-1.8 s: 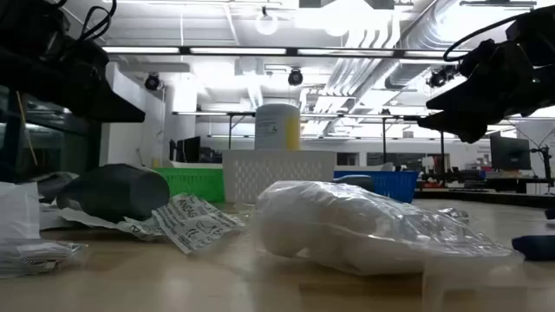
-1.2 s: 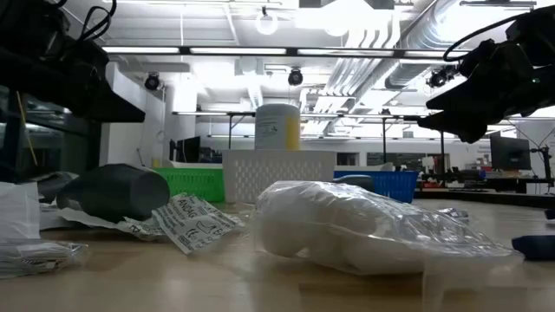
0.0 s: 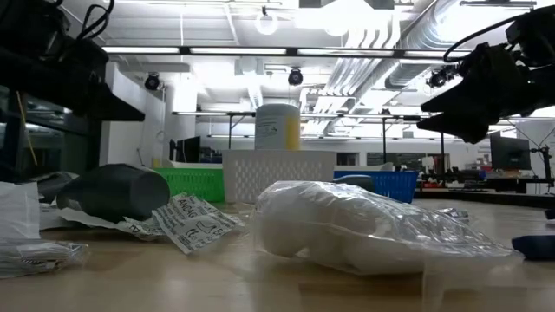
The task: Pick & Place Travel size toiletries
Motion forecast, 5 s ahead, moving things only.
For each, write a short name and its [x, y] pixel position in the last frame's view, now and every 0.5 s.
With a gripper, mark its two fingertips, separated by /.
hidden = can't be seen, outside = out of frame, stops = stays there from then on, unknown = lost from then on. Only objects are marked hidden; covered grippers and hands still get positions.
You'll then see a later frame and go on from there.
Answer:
small grey bottle: [350, 185] [350, 185] [350, 185] [350, 185] [350, 185] [350, 185] [350, 185] [349, 185] [316, 124] [345, 131] hidden
robot's left gripper: [141, 125]/[140, 124] [141, 124]/[140, 125] [144, 117]/[143, 118] [146, 113]/[145, 113] stops
robot's right gripper: [422, 112]/[419, 127] [417, 97]/[417, 117] [399, 109]/[401, 121] [370, 120]/[363, 124] [337, 148]/[330, 154] [348, 167]/[342, 170] [336, 196]/[333, 194] [336, 206]/[336, 203] [325, 131]/[330, 135] [352, 139]/[359, 134] [351, 159]/[352, 149]

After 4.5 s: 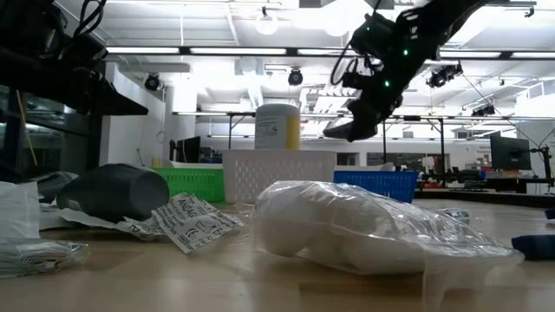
small grey bottle: [52, 187] [52, 187] [52, 187] [52, 187] [52, 187] [52, 187] [52, 187] [52, 187] [46, 186] [111, 154] [177, 108]
robot's left gripper: [145, 114]/[144, 114] [146, 112]/[145, 112] [146, 112]/[146, 111] [135, 110]/[140, 102] [95, 164]/[111, 160] [88, 166]/[104, 164] [73, 165]/[96, 166] [34, 187]/[73, 188] [23, 203]/[62, 205] [49, 201]/[71, 200] [213, 97]/[219, 85]
robot's right gripper: [352, 139]/[359, 134] [351, 159]/[352, 149] [353, 165]/[354, 152] [349, 140]/[359, 130] [349, 124]/[359, 118] [354, 128]/[361, 121] [358, 130]/[363, 122] [361, 133]/[364, 126] [361, 133]/[364, 126] [362, 134]/[364, 128] [330, 105]/[330, 112]

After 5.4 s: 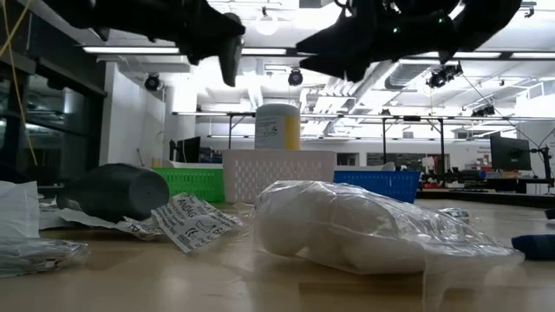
small grey bottle: [230, 49] [241, 49] [251, 49] [265, 56] [280, 67] [349, 115] [353, 146] [356, 163] hidden hidden hidden
robot's left gripper: [244, 42]/[245, 30] [267, 39]/[267, 28] [268, 39]/[268, 28] [268, 40]/[268, 28] [259, 42]/[262, 23] [232, 56]/[235, 40] [229, 64]/[233, 47] [228, 68]/[232, 51] [220, 86]/[219, 72] [206, 95]/[192, 82] [189, 103]/[154, 97]
robot's right gripper: [297, 51]/[300, 65] [259, 59]/[269, 69] [240, 52]/[251, 61] [242, 54]/[249, 61] [271, 81]/[281, 82] [349, 130]/[355, 123] [353, 168]/[355, 159] [354, 169]/[358, 157] [356, 141]/[362, 134] [363, 117]/[360, 114] [385, 107]/[375, 107]

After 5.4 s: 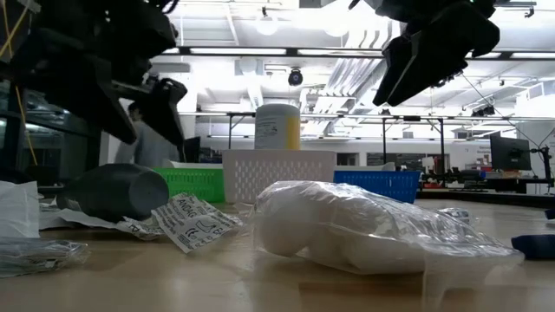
dark grey toiletry bottle: [113, 193] [114, 193] [114, 192] [144, 155] [229, 77] [319, 17] hidden hidden hidden hidden hidden
robot's left gripper: [181, 146]/[132, 142] [162, 167]/[71, 167] [164, 202]/[81, 223] [156, 182]/[99, 187] [268, 91]/[246, 97] outside outside outside outside outside outside
robot's right gripper: [390, 104]/[377, 103] [400, 111]/[385, 109] [403, 112]/[388, 111] [405, 113]/[390, 112] [397, 138]/[382, 136] [370, 100]/[360, 105] [344, 2]/[341, 19] outside outside outside [299, 15]/[301, 19]

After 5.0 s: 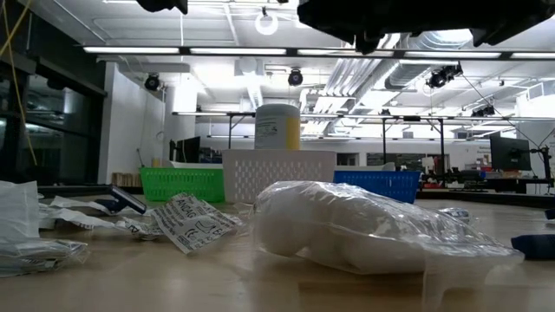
dark grey toiletry bottle: hidden [331, 12] [345, 93] [349, 138] hidden hidden hidden hidden hidden hidden hidden
robot's left gripper: outside outside [262, 3]/outside [228, 44]/[224, 37] [226, 47]/[221, 40] [221, 57]/[215, 52] [214, 90]/[208, 93] [194, 99]/[187, 99] [187, 88]/[176, 85] stops
robot's right gripper: [299, 15]/[301, 19] [315, 46]/[318, 49] [347, 116]/[350, 114] [362, 151]/[364, 149] [367, 168]/[367, 164] [389, 156]/[393, 148] [435, 124]/[446, 127] [502, 130]/[526, 137] outside outside [547, 218]/outside

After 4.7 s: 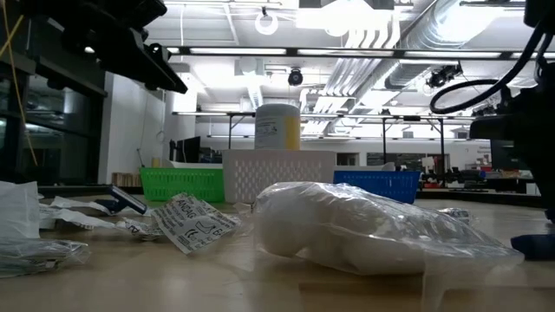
dark disposable razor: [552, 214] [548, 214] [535, 208] [479, 180] [398, 144] [374, 155] hidden hidden hidden hidden hidden
robot's right gripper: [545, 219]/outside [553, 218]/outside [534, 215]/[536, 215] [455, 163]/[455, 163] [371, 128]/[371, 128] [362, 150]/[362, 150] [362, 161]/[363, 156] [408, 138]/[401, 141] [523, 117]/[483, 127] outside/[553, 190] outside

